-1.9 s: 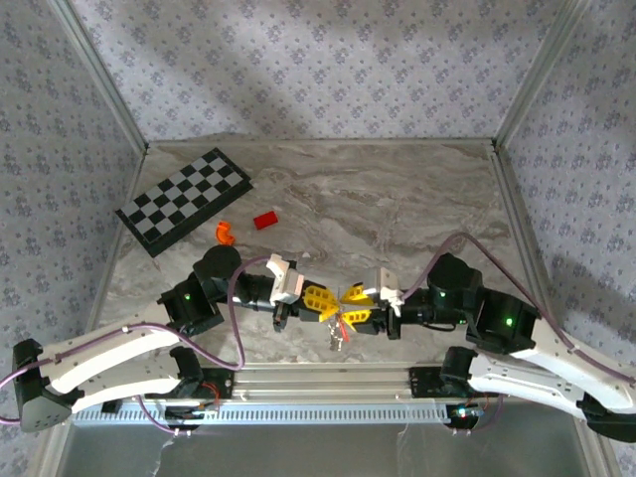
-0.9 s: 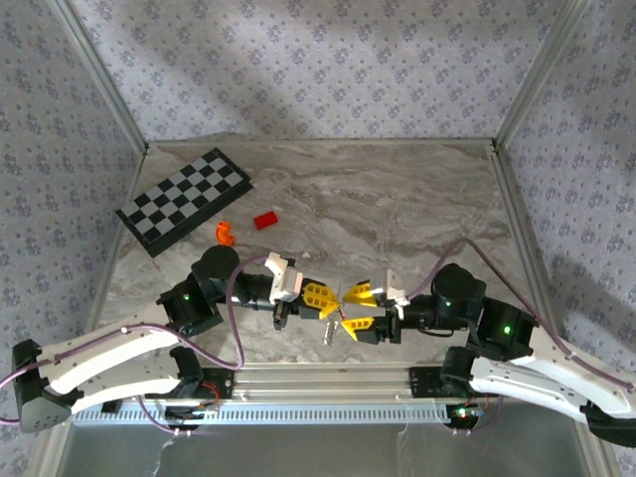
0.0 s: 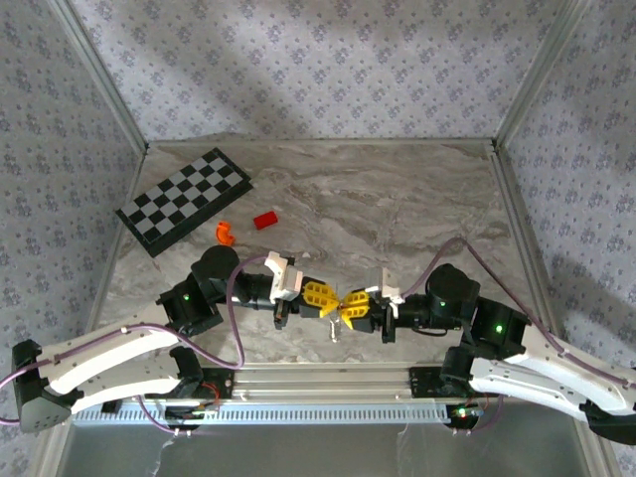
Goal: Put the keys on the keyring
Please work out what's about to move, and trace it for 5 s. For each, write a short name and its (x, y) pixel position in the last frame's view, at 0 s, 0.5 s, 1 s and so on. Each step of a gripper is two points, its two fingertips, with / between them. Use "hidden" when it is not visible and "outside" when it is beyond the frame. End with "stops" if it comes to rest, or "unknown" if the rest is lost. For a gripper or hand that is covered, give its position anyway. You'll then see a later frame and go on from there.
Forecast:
metal keyring holder plate: (337, 310) (338, 309) (340, 308) (341, 306) (339, 283) (336, 254) (333, 225) (330, 222) (332, 220) (333, 230) (330, 240)
key with red tag: (340, 309) (341, 307) (345, 299) (349, 291) hidden hidden hidden hidden hidden hidden hidden
robot's left gripper: (339, 300)/(339, 300) (338, 300)/(338, 300) (334, 302)/(334, 302) (336, 297)/(336, 297) (327, 280)/(335, 310) (309, 267)/(328, 301) (301, 258)/(324, 290) (298, 256)/(321, 285) (292, 256)/(318, 283) stops
robot's right gripper: (337, 312)/(337, 307) (339, 308)/(339, 307) (343, 305)/(344, 304) (347, 295)/(347, 294) (349, 270)/(349, 269) (346, 234)/(347, 234) (338, 205)/(339, 205) (335, 203)/(335, 203) (331, 205)/(332, 205) (331, 215)/(332, 215) (329, 237)/(330, 237)

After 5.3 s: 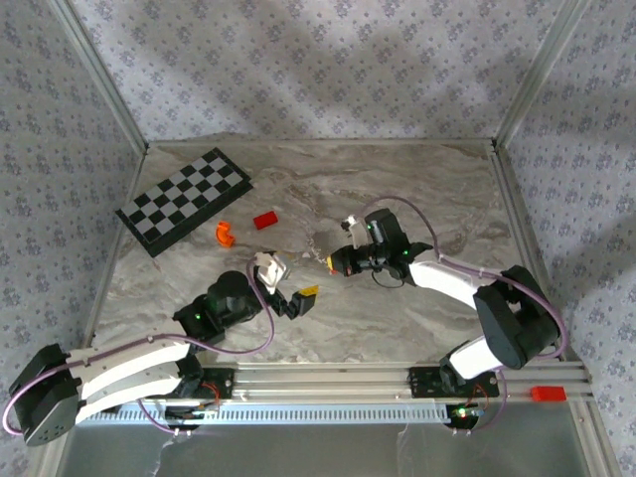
metal keyring holder plate: (329, 246) (329, 257) (333, 268) (336, 274) stops
key with red tag: (333, 269) (340, 285) (342, 304) (344, 314) stops
robot's left gripper: (291, 259)/(316, 285) (289, 258)/(315, 284) (290, 258)/(317, 283) (292, 256)/(318, 281) (278, 246)/(309, 268) (241, 238)/(279, 250) (213, 236)/(254, 240) (186, 243)/(227, 244) (175, 251)/(214, 251) (171, 254)/(209, 251) (176, 250)/(212, 247)
robot's right gripper: (329, 262)/(329, 262) (335, 279)/(335, 279) (341, 299)/(345, 299) (348, 298)/(357, 296) (366, 280)/(383, 275) (380, 266)/(411, 260) (404, 246)/(441, 245) (428, 240)/(468, 245) (430, 251)/(470, 253) (424, 258)/(462, 259) (429, 244)/(465, 248)

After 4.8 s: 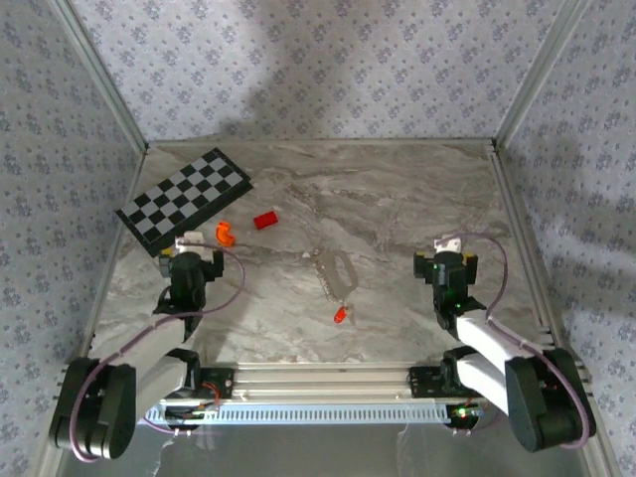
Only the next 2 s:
robot's left gripper: (172, 251)/(210, 248) (179, 236)/(215, 234) (176, 235)/(211, 232) (173, 232)/(207, 226) (173, 232)/(207, 226)
robot's right gripper: (426, 254)/(462, 256) (429, 230)/(465, 234) (435, 227)/(469, 233) stops

